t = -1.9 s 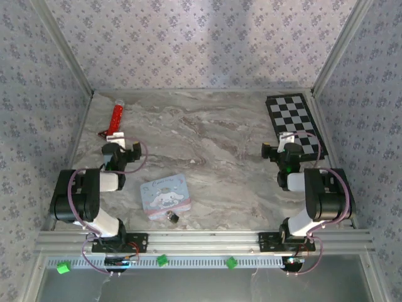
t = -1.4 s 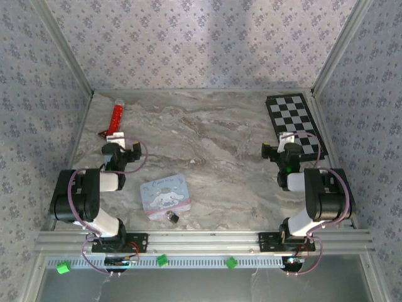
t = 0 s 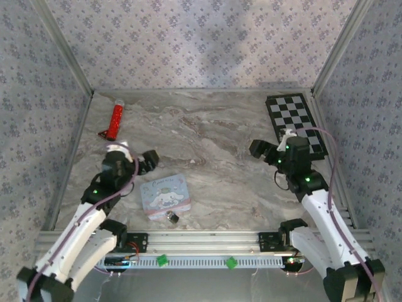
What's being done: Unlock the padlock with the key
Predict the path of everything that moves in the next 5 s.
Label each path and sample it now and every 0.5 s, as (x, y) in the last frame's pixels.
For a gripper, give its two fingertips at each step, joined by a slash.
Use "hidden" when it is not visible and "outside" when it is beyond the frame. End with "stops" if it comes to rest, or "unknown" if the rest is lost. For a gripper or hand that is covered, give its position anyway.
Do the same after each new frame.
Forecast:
small metal key: (255, 213) (255, 213) (255, 213) (255, 213) (255, 213) hidden hidden hidden hidden (197, 177) (193, 182)
robot's left gripper: (135, 159)/(154, 152) (155, 161)/(176, 165) (150, 160)/(171, 164) (149, 160)/(171, 164) (149, 160)/(170, 164) (149, 161)/(171, 164) (149, 160)/(171, 164) (153, 161)/(174, 166) (162, 164)/(180, 173) (175, 171)/(186, 181) (185, 176)/(188, 181)
robot's right gripper: (254, 143)/(272, 150) (242, 185)/(259, 189) (254, 209)/(261, 212) (255, 213)/(261, 215) (256, 214)/(259, 215) (256, 211)/(256, 211) (241, 179)/(241, 179) (212, 168)/(213, 168) (202, 171)/(202, 171) (197, 176)/(197, 176) (194, 183)/(194, 183)

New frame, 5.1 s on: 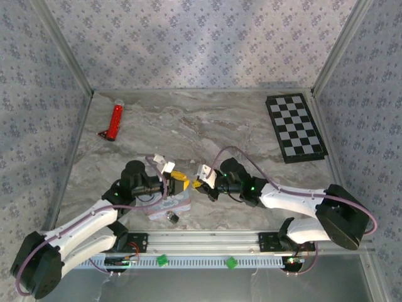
small metal key: (193, 182) (192, 183) (192, 182) (191, 181) (191, 175) (192, 168) (194, 160) (200, 152) (206, 143) (209, 138) (209, 138)
robot's left gripper: (186, 177)/(189, 181) (190, 178)/(193, 182) (192, 178)/(193, 181) (192, 179)/(193, 180) (192, 178)/(192, 178) (190, 170)/(190, 170) (191, 150)/(191, 150) (203, 137)/(204, 137) (207, 136)/(208, 135) stops
robot's right gripper: (193, 184)/(193, 184) (191, 185)/(191, 185) (192, 182)/(192, 182) (192, 182)/(192, 182) (192, 181)/(192, 181) (194, 177)/(195, 173) (205, 155)/(209, 155) (213, 138)/(216, 140) (212, 139)/(213, 140) stops

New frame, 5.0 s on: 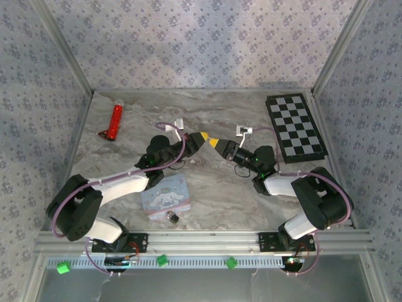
small metal key: (209, 138) (209, 139) (208, 140) (207, 140) (211, 140) (221, 148) (231, 157) (238, 162) (239, 162) stops
light blue cartoon tin box: (165, 197) (165, 197) (165, 197) (165, 197) (165, 197) (165, 197) (165, 197) (165, 196) (172, 182) (182, 164) (185, 152)
small silver padlock: (173, 217) (173, 217) (173, 217) (173, 217) (173, 217) (173, 217) (173, 217) (173, 217) (178, 205) (187, 186) (189, 172)
robot's left gripper: (207, 135)/(207, 135) (206, 136)/(206, 136) (206, 137)/(206, 137) (205, 137)/(205, 137) (194, 140)/(198, 138) (161, 165)/(175, 160) (136, 205)/(161, 201) (140, 217)/(165, 218) (151, 204)/(172, 207) (162, 179)/(181, 184) (166, 165)/(186, 168)
robot's right gripper: (211, 140)/(211, 141) (211, 140)/(211, 141) (210, 140)/(211, 141) (210, 141)/(210, 141) (214, 141)/(214, 141) (230, 147)/(230, 147) (238, 162)/(238, 162) (239, 162)/(239, 162) (241, 162)/(241, 162) (242, 163)/(242, 163) (244, 163)/(244, 163)

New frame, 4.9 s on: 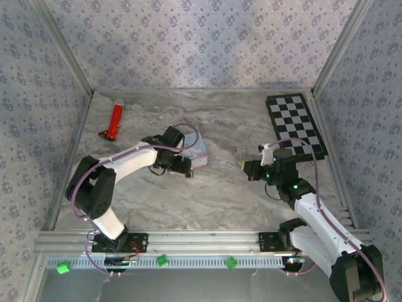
small metal key: (242, 164) (241, 162) (234, 164) (233, 164) (233, 164) (232, 164) (231, 164) (231, 165) (228, 167) (222, 172) (215, 175)
robot's left gripper: (166, 166)/(186, 169) (158, 168)/(177, 168) (178, 180)/(191, 180) (183, 172)/(195, 172) (184, 169)/(194, 168) (186, 166)/(193, 165) (188, 165)/(192, 165) (189, 166)/(192, 165) (189, 166)/(192, 166) (191, 167)/(193, 167) (193, 167)/(194, 166)
robot's right gripper: (243, 164)/(243, 164) (242, 163)/(242, 163) (235, 164)/(236, 164) (235, 164)/(235, 164) (235, 164)/(235, 164) (234, 165)/(234, 165) (234, 165)/(234, 165) (233, 166)/(233, 166) (230, 167)/(231, 167) (225, 173)/(225, 173) (219, 178)/(219, 178)

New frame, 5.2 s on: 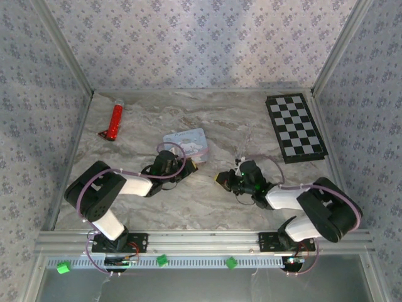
small metal key: (212, 176) (207, 177) (205, 176) (202, 175) (202, 174) (202, 174) (203, 173) (203, 172) stops
robot's right gripper: (215, 178)/(215, 179) (209, 178)/(209, 178) (207, 176)/(207, 176) (204, 176)/(204, 176) (204, 175)/(204, 175) (205, 174)/(205, 175) (205, 173)/(205, 173) stops

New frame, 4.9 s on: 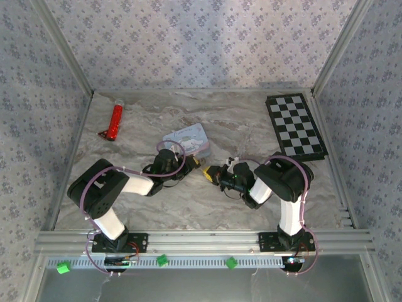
small metal key: (202, 169) (201, 168) (201, 166) (200, 165) (200, 165) (199, 164) (199, 163) (197, 159) (199, 164) (205, 168) (202, 171)
small silver padlock: (198, 162) (197, 161) (197, 160) (197, 160) (197, 159) (196, 159) (196, 158) (195, 155) (195, 160) (189, 162) (187, 163)
robot's left gripper: (196, 163)/(197, 162) (196, 162)/(197, 161) (196, 161)/(196, 160) (196, 161)/(196, 160) (195, 161)/(196, 160) (195, 160)/(196, 159) (195, 161)/(196, 159) (195, 157)/(196, 156) (195, 162)/(196, 160) (189, 165)/(190, 164) (187, 165)/(188, 163)
robot's right gripper: (205, 170)/(205, 170) (205, 168)/(205, 169) (205, 166)/(205, 166) (204, 166)/(204, 167) (203, 166)/(203, 166) (202, 165)/(202, 165) (202, 164)/(202, 164) (200, 160)/(200, 160) (202, 164)/(203, 166) (207, 169)/(209, 170) (201, 178)/(204, 174)

